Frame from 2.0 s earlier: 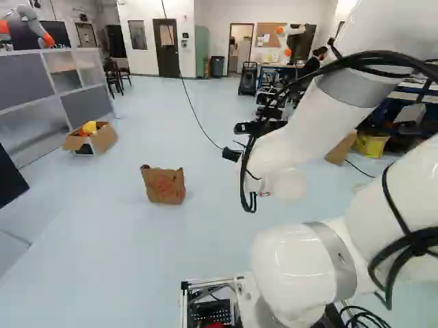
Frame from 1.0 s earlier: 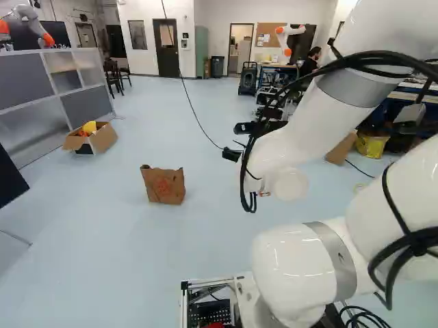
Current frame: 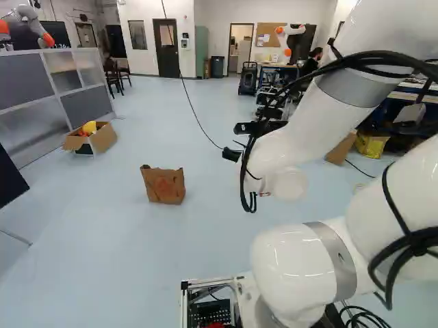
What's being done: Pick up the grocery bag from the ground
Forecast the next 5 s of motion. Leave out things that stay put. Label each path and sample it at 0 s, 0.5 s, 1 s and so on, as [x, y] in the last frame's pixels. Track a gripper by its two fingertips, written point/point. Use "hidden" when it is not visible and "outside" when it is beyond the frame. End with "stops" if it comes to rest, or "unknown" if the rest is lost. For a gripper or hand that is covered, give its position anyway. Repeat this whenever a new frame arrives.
brown paper grocery bag: [164, 185] [162, 186] [170, 187] [180, 190] [186, 196] [198, 202] [212, 210] [222, 220] [224, 228] stops
black two-finger gripper: [224, 150]/[276, 154] [224, 150]/[276, 154] [224, 150]/[276, 154] [224, 150]/[276, 154] [224, 150]/[276, 154] [224, 150]/[276, 154] [224, 150]/[276, 154] [224, 150]/[276, 154] [223, 149]/[273, 153] [221, 149]/[267, 152] [219, 151]/[257, 153]

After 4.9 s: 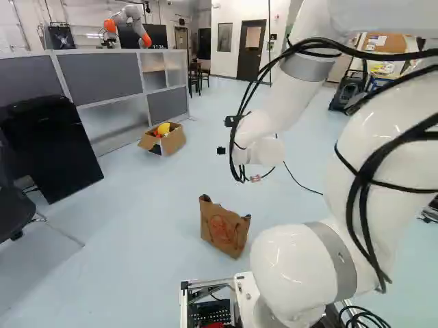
black two-finger gripper: [219, 150]/[259, 152] [218, 156]/[252, 156] [219, 166]/[249, 165] [220, 172]/[247, 171] [219, 177]/[245, 175] [219, 188]/[243, 183] [222, 200]/[239, 189] [226, 211]/[233, 194] [227, 219]/[230, 201] [226, 223]/[230, 206] [225, 226]/[229, 210]

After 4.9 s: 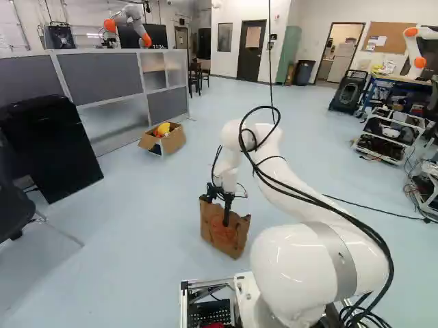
brown paper grocery bag: [224, 228] [223, 228] [223, 227] [224, 223] [223, 212] [223, 199] [224, 191] [225, 191] [226, 191] [226, 186] [226, 178]
black two-finger gripper: [225, 227]/[229, 209] [227, 222]/[229, 215] [227, 220]/[229, 216] [228, 216]/[229, 212] [228, 206]/[230, 203] [229, 194]/[230, 191] [230, 185]/[232, 183] [232, 184]/[233, 182] [232, 183]/[234, 181] [233, 179]/[235, 177] [235, 171]/[236, 169]

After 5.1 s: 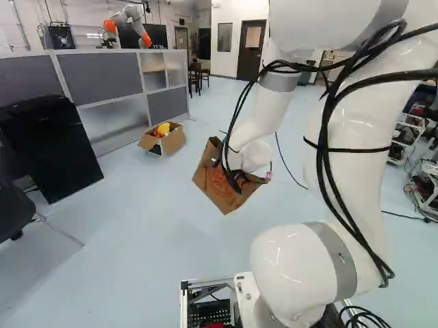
brown paper grocery bag: [227, 176] [227, 165] [228, 155] [229, 148] stops
black two-finger gripper: [235, 169]/[237, 167] [239, 161]/[241, 159] [243, 153]/[245, 152] [247, 150]/[249, 150] [249, 150]/[251, 150] stops

